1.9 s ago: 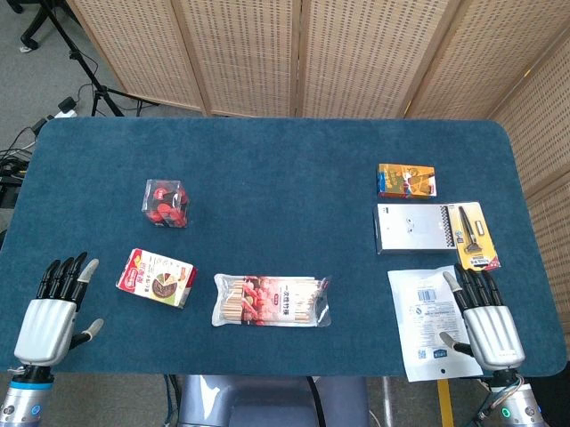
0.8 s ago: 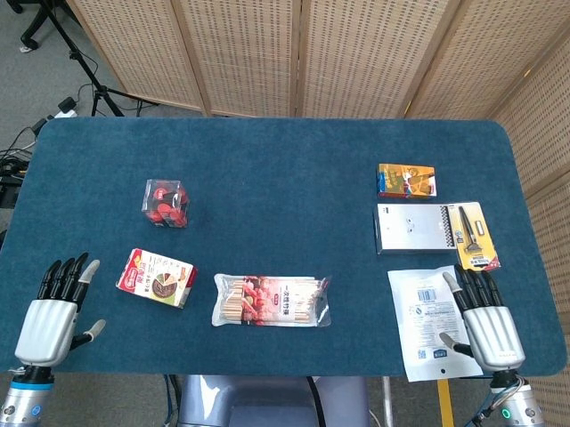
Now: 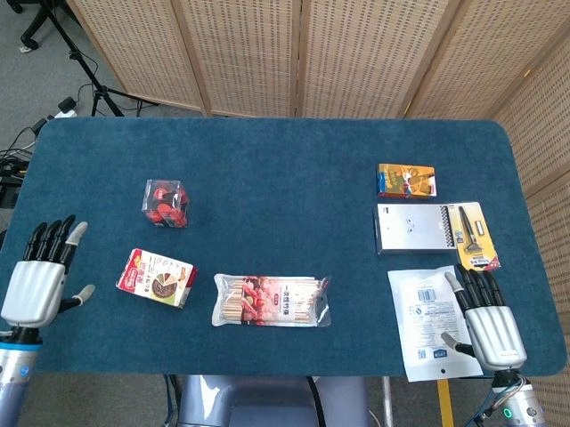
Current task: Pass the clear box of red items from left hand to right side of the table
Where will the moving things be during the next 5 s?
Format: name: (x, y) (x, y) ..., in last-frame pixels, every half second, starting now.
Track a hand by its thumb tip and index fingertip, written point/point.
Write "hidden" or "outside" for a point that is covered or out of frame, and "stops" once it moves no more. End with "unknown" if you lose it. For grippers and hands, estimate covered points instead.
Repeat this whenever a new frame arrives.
clear box of red items: (166, 204) (166, 204) (166, 204) (166, 204) (166, 204) (166, 204) (164, 204) (177, 200) (216, 202) (256, 216) (265, 224)
left robot hand: (93, 286)/(85, 223) (105, 254)/(109, 192) (121, 232)/(137, 172) (129, 226)/(145, 169) (143, 220)/(158, 165) (157, 222)/(173, 171) (155, 223)/(167, 177) (166, 219)/(177, 175) (204, 221)/(219, 175) (243, 234)/(258, 188) (253, 243)/(267, 196)
right robot hand: (443, 334)/(445, 272) (439, 334)/(442, 273) (437, 334)/(439, 273) (439, 332)/(443, 272) (443, 328)/(448, 268) (443, 327)/(447, 268) (442, 329)/(446, 268) (442, 329)/(446, 268) (445, 328)/(451, 268) (449, 328)/(457, 267) (452, 326)/(460, 265)

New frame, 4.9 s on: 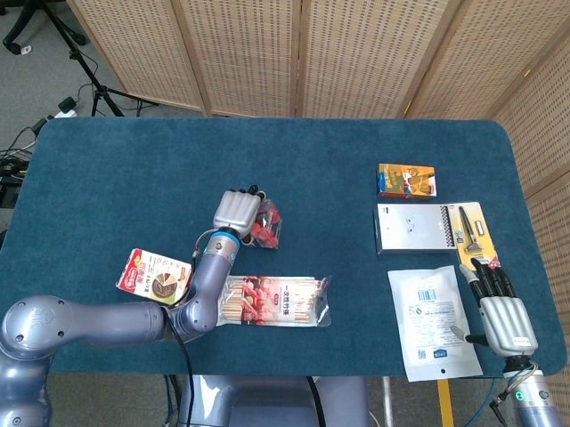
clear box of red items: (263, 223) (273, 226) stops
left robot hand: (251, 242)/(265, 195) (263, 245)/(276, 198) (266, 239)/(279, 189) (257, 229)/(269, 174) (213, 215)/(220, 155) (137, 224)/(131, 158) (71, 268)/(53, 203) (64, 296)/(44, 235) stops
right robot hand: (452, 326)/(460, 265) (452, 326)/(460, 265) (450, 326)/(459, 265) (450, 326)/(459, 265) (450, 326)/(458, 265) (448, 326)/(455, 266) (442, 322)/(449, 261) (414, 302)/(411, 240) (345, 276)/(329, 213) (287, 269)/(268, 207) (270, 257)/(254, 199)

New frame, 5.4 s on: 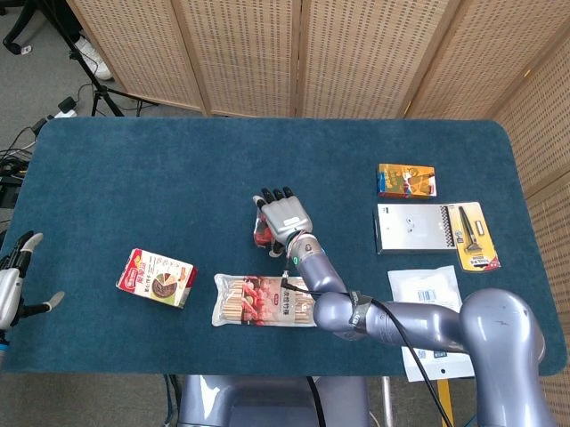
clear box of red items: (273, 226) (273, 226) (275, 227) (280, 228) (295, 222) (324, 213) (352, 210) (363, 216) stops
left robot hand: (63, 293)/(42, 234) (66, 294)/(45, 235) (67, 294)/(46, 235) (68, 294)/(48, 235) (69, 294)/(49, 235) (70, 295)/(51, 236) stops
right robot hand: (270, 254)/(254, 197) (273, 254)/(257, 197) (277, 252)/(261, 198) (284, 246)/(268, 197) (300, 239)/(285, 190) (328, 230)/(317, 180) (355, 227)/(348, 178) (366, 231)/(360, 184) (364, 237)/(355, 186) (362, 253)/(349, 196) (361, 277)/(341, 214)

